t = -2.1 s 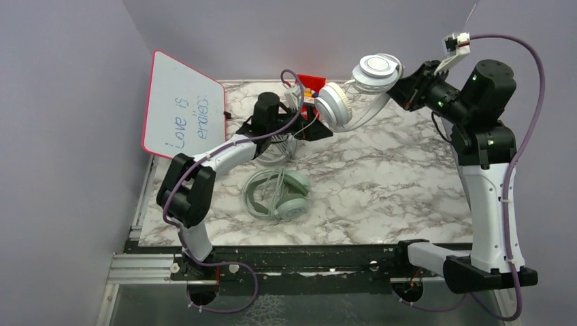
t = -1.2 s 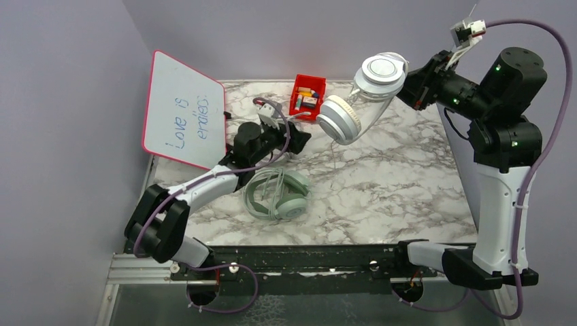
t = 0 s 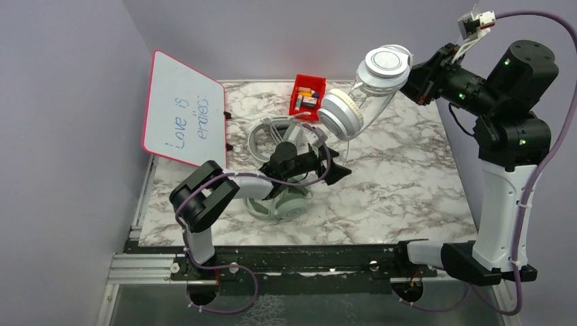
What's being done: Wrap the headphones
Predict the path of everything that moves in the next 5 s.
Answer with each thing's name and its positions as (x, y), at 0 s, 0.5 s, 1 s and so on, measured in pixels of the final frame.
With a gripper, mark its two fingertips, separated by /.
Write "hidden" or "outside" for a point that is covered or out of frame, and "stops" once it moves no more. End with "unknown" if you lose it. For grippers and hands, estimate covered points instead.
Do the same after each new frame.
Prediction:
white headphones: (365, 91) (364, 88) (363, 89) (362, 89) (362, 90) (362, 91) (358, 97) (355, 101) (352, 106) (341, 119) (327, 151)
robot's left gripper: (341, 156)/(351, 171) (337, 167)/(337, 168) (328, 170)/(331, 172) (325, 150)/(342, 166) (355, 152)/(364, 170) (351, 166)/(351, 166) (338, 184)/(338, 184) (337, 201)/(337, 201) (327, 207)/(327, 207) (336, 210)/(336, 210) (344, 201)/(344, 201)
robot's right gripper: (388, 74)/(390, 74) (390, 74)/(391, 74) (388, 82)/(389, 82) (389, 80)/(390, 79) (389, 79)/(390, 78) (388, 81)/(390, 81) (390, 84)/(391, 84) (395, 82)/(397, 82) (381, 102)/(383, 101) (368, 109)/(370, 109) (345, 139)/(346, 139)

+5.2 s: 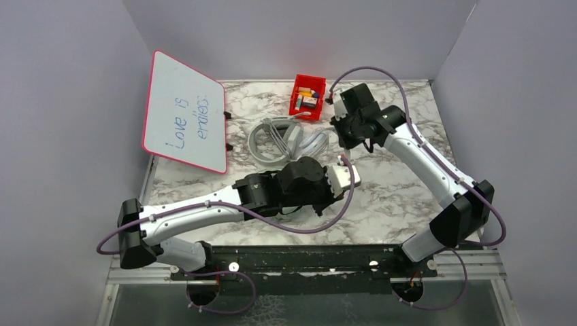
white headphones: (323, 162) (316, 177) (311, 183) (309, 184) (305, 185) (303, 182) (306, 175) (310, 166) (309, 171) (307, 185) (307, 189)
robot's left gripper: (344, 198)/(344, 198) (337, 178)/(337, 178) (343, 169)/(343, 169) (332, 169)/(332, 169) (327, 155)/(327, 155) (328, 167)/(328, 167) (323, 199)/(323, 199) (318, 204)/(318, 204) (318, 181)/(318, 181) (323, 156)/(323, 156) (319, 149)/(319, 149)
robot's right gripper: (341, 144)/(342, 143) (334, 159)/(335, 158) (329, 163)/(330, 162) (328, 163)/(329, 162) (326, 165)/(327, 164) (327, 161)/(328, 160) (326, 145)/(328, 144) (334, 144)/(336, 143) (340, 152)/(342, 151) (333, 164)/(335, 163) (330, 164)/(331, 163)

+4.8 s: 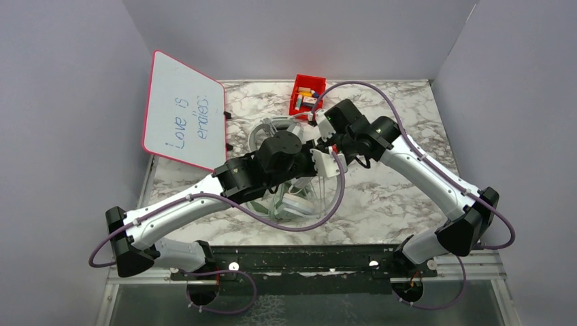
white headphones: (308, 188) (306, 190) (304, 191) (306, 189) (309, 187) (311, 184) (317, 172) (324, 157) (330, 142) (338, 138) (338, 143)
green headphones: (277, 194) (277, 194) (277, 194) (277, 194) (277, 194) (277, 194) (280, 195) (283, 196) (287, 198) stops
robot's left gripper: (320, 150)/(320, 150) (311, 145)/(311, 145) (303, 138)/(304, 141) (295, 145)/(296, 147) (285, 141)/(291, 151) (266, 139)/(278, 153) (250, 125)/(273, 145) (252, 119)/(277, 141) (255, 121)/(279, 143) stops
robot's right gripper: (331, 165)/(332, 163) (327, 167)/(328, 166) (326, 168)/(327, 167) (327, 167)/(328, 166) (328, 166)/(329, 165) (333, 164)/(334, 162) (348, 154)/(350, 153) (363, 151)/(365, 151) (357, 135)/(359, 135) (365, 135)/(367, 135) (362, 142)/(364, 142)

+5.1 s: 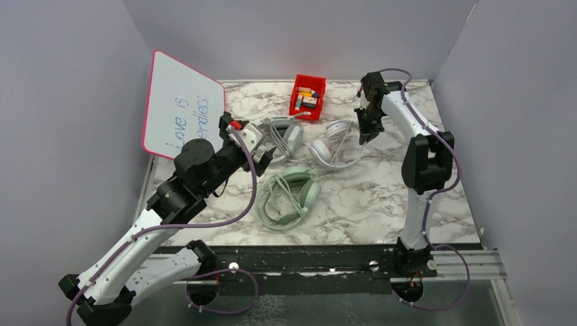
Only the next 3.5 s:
robot's left gripper: (252, 123)/(277, 147) (252, 121)/(276, 145) (251, 120)/(276, 143) (252, 119)/(277, 143) (254, 120)/(278, 144) (253, 119)/(278, 143) (227, 90)/(261, 107) (179, 64)/(221, 77)
robot's right gripper: (362, 143)/(364, 143) (360, 153)/(362, 153) (354, 154)/(363, 153) (356, 144)/(370, 143) (336, 131)/(349, 133) (329, 136)/(341, 137) (336, 103)/(362, 101) (439, 96)/(480, 87)

